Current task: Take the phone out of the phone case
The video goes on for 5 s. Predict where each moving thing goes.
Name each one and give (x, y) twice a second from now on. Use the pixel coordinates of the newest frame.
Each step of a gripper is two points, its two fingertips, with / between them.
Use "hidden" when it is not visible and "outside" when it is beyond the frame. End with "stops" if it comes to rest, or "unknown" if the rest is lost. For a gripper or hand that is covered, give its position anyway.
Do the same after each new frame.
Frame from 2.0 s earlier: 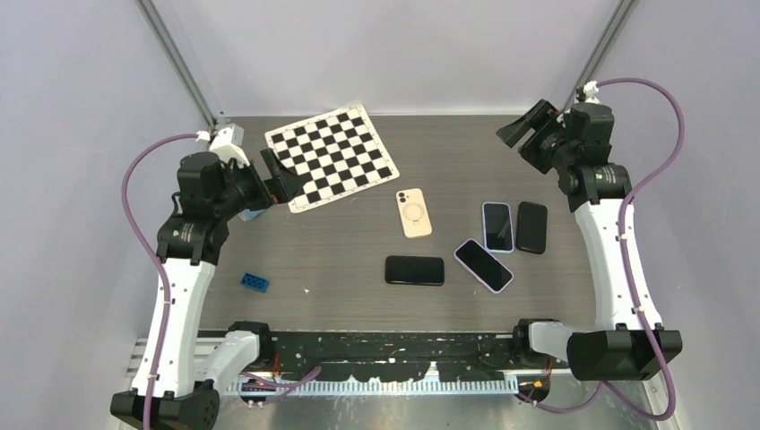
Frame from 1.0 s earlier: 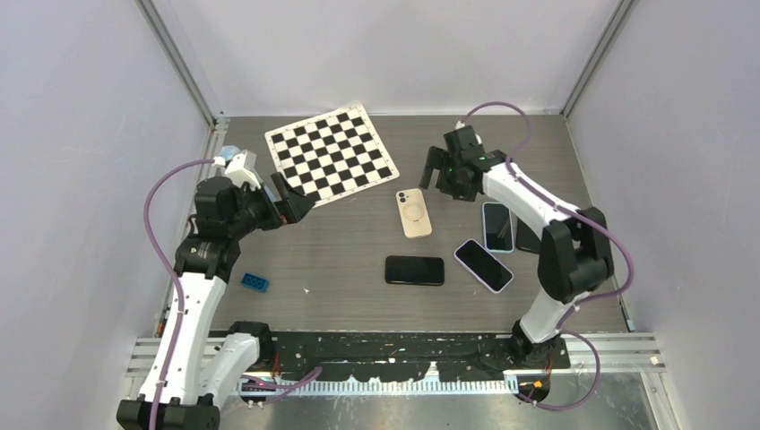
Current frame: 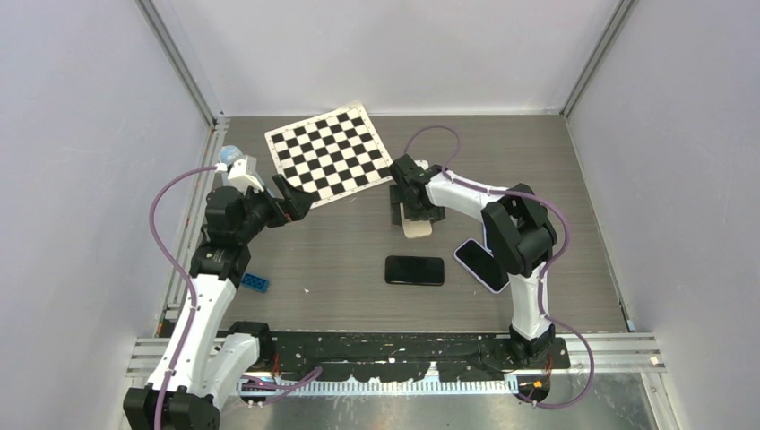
black-screen phone: (413, 213) (413, 213) (390, 205) (356, 190) (343, 206) (333, 220) (333, 221) (334, 219) (320, 214) (308, 214) (303, 218)
cream phone case: (413, 213) (413, 213) (390, 205) (356, 190) (343, 206) (333, 220) (333, 221) (334, 219) (320, 214) (308, 214) (303, 218)
robot's left gripper: (285, 200)/(313, 194) (284, 200)/(312, 195) (304, 213)/(326, 202) (316, 222)/(336, 207) (301, 201)/(322, 187) (306, 203)/(322, 193) (309, 209)/(321, 202) (322, 207)/(324, 206) (304, 206)/(306, 204) (293, 209)/(294, 207) (291, 212)/(293, 209)
robot's right gripper: (404, 223)/(433, 220) (405, 222)/(429, 220) (385, 209)/(407, 216) (350, 189)/(360, 201) (332, 217)/(348, 222) (327, 227)/(344, 229) (326, 226)/(343, 228) (326, 228)/(345, 229) (330, 217)/(355, 208) (317, 239)/(335, 224) (315, 236)/(330, 220)

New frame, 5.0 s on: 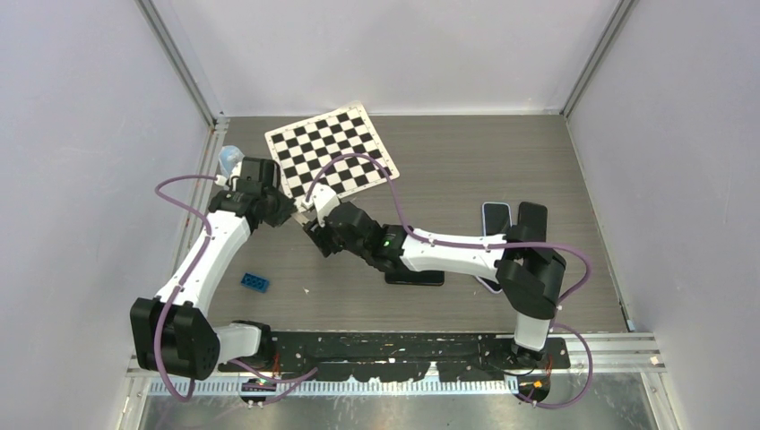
black-screen phone: (303, 219) (304, 218) (327, 197) (364, 164) (346, 125) (339, 134) (334, 144) stops
cream phone case: (303, 219) (304, 218) (327, 197) (364, 164) (346, 125) (339, 134) (334, 144) stops
robot's left gripper: (292, 212)/(294, 209) (294, 210)/(296, 208) (282, 207)/(305, 182) (285, 192)/(311, 176) (316, 164)/(334, 160) (313, 149)/(327, 151) (324, 148)/(330, 141) (332, 142)/(332, 141) (331, 144)/(331, 142) stops
robot's right gripper: (315, 235)/(329, 220) (316, 227)/(318, 225) (336, 229)/(338, 226) (372, 172)/(374, 172) (357, 135)/(357, 137) (352, 145)/(352, 146) (348, 153)/(348, 155) (348, 155)/(348, 157) (350, 160)/(352, 171) (345, 168)/(346, 173) (343, 174)/(345, 177)

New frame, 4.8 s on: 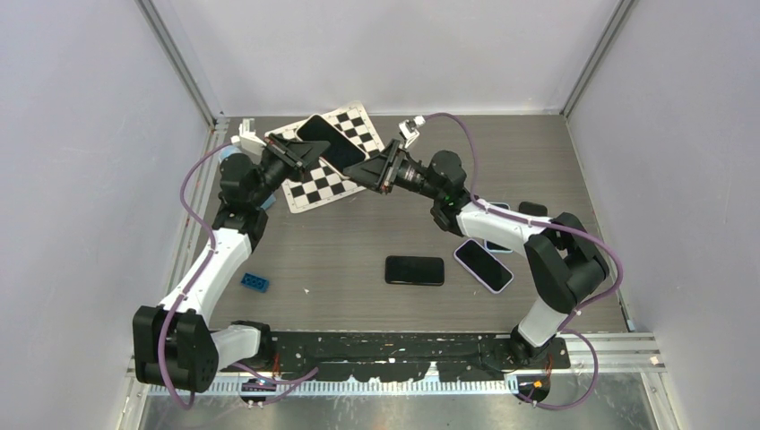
black-screen phone: (332, 145) (331, 147) (328, 155) (326, 159) (324, 159) (330, 157) (332, 152) (337, 154) (346, 160) (349, 167) (348, 167)
cream phone case: (332, 145) (331, 147) (328, 157) (326, 161) (324, 160) (330, 157) (332, 152) (337, 154) (346, 160) (349, 167) (348, 167)
robot's left gripper: (326, 144)/(327, 142) (326, 147)/(327, 145) (324, 155)/(324, 153) (323, 161)/(323, 158) (321, 161)/(320, 158) (326, 154)/(325, 151) (327, 149)/(327, 147) (330, 155)/(330, 152) (341, 153)/(341, 152) (345, 162)/(346, 161) (346, 162)/(346, 161)
robot's right gripper: (344, 172)/(345, 176) (342, 181)/(342, 182) (341, 185)/(342, 186) (341, 185)/(342, 185) (341, 180)/(341, 181) (347, 185)/(347, 187) (350, 176)/(355, 181) (351, 194)/(356, 194) (378, 172)/(378, 174) (373, 180)/(371, 181) (369, 196)/(369, 196)

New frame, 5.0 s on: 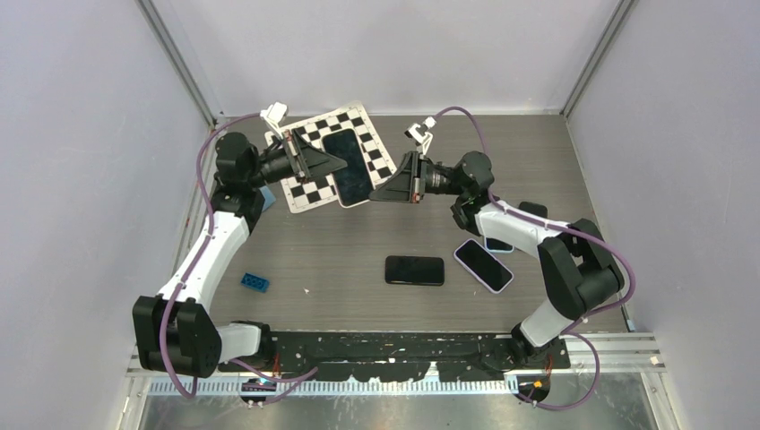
black-screen phone: (348, 167) (346, 170) (349, 180) (355, 177) (356, 162) (352, 153) (347, 150) (343, 150) (343, 150) (349, 155) (349, 162)
cream phone case: (348, 167) (346, 170) (349, 180) (355, 177) (356, 162) (352, 153) (347, 151) (343, 151) (343, 151) (349, 156) (349, 163)
robot's left gripper: (346, 163)/(346, 162) (346, 164)/(346, 163) (349, 172)/(349, 171) (353, 169)/(353, 167) (354, 157)/(353, 155) (346, 146)/(345, 143) (341, 150)/(341, 146) (339, 147)/(338, 144) (337, 147)/(337, 144) (344, 153)/(344, 150) (344, 162)/(343, 158)
robot's right gripper: (369, 197)/(368, 197) (364, 206)/(364, 204) (365, 222)/(365, 220) (367, 222)/(367, 222) (380, 219)/(388, 210) (358, 188)/(370, 187) (356, 178)/(361, 179) (356, 177)/(359, 177) (356, 177)/(359, 178) (371, 174)/(383, 175) (371, 173)/(377, 175)

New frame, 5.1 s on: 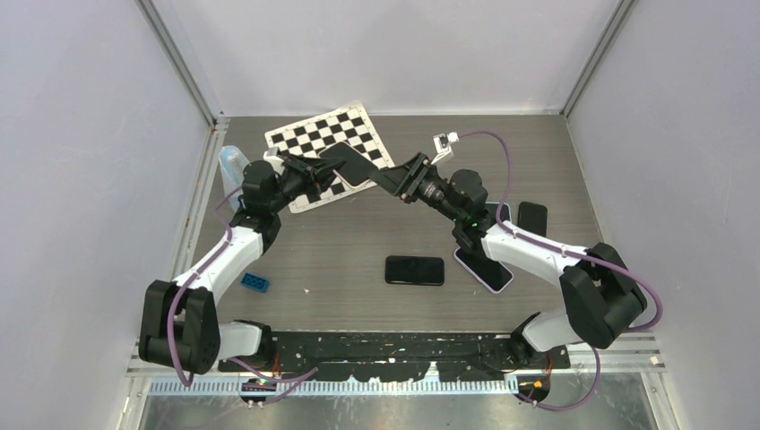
black-screen phone: (349, 164) (346, 164) (344, 160) (344, 159) (346, 159) (344, 159) (348, 148) (351, 155) (353, 166) stops
robot's left gripper: (344, 163)/(343, 159) (341, 163)/(340, 159) (339, 159)/(337, 155) (339, 158)/(338, 154) (340, 158)/(338, 155) (340, 159)/(338, 155) (345, 148)/(344, 145) (349, 149)/(350, 146) (341, 193)/(358, 176) (347, 189)/(355, 176) (364, 179)/(364, 167)
robot's right gripper: (370, 174)/(376, 177) (368, 170)/(373, 173) (367, 166)/(373, 168) (367, 164)/(375, 167) (368, 169)/(375, 172) (369, 169)/(375, 174) (368, 156)/(369, 163) (362, 159)/(362, 160) (364, 172)/(365, 173) stops

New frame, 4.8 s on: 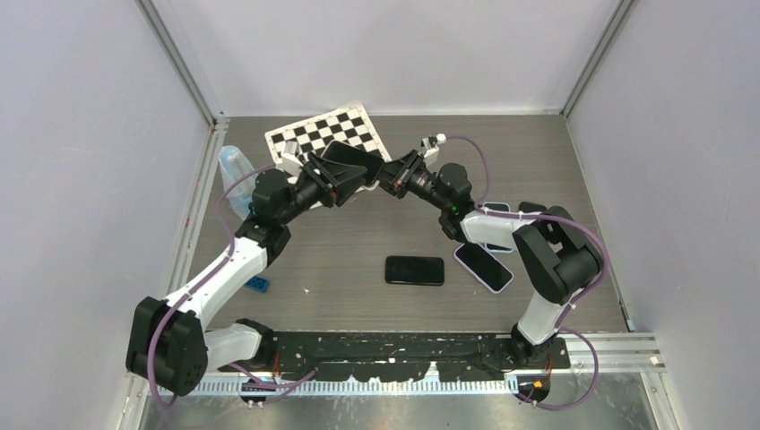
black-screen phone: (354, 163) (352, 161) (351, 159) (350, 158) (349, 161) (348, 161) (355, 160) (372, 171) (388, 164) (408, 163) (418, 161)
cream phone case: (354, 165) (352, 164) (351, 163) (350, 163) (349, 165) (349, 164) (358, 162) (406, 135) (443, 143) (453, 152) (449, 151)
robot's left gripper: (363, 179)/(364, 168) (362, 182)/(362, 167) (362, 181)/(363, 169) (361, 182)/(362, 172) (361, 181)/(362, 171) (359, 182)/(360, 174) (361, 179)/(361, 178) (372, 191)/(372, 190) (390, 171)/(391, 170) (411, 181)/(412, 180) (420, 177)/(424, 174)
robot's right gripper: (364, 169)/(364, 171) (365, 166)/(365, 168) (364, 165)/(364, 167) (363, 166)/(363, 168) (362, 167)/(362, 168) (357, 175)/(358, 176) (365, 178)/(366, 179) (412, 149)/(413, 150) (464, 141)/(465, 143) (457, 159)/(458, 161) (452, 157)/(454, 163)

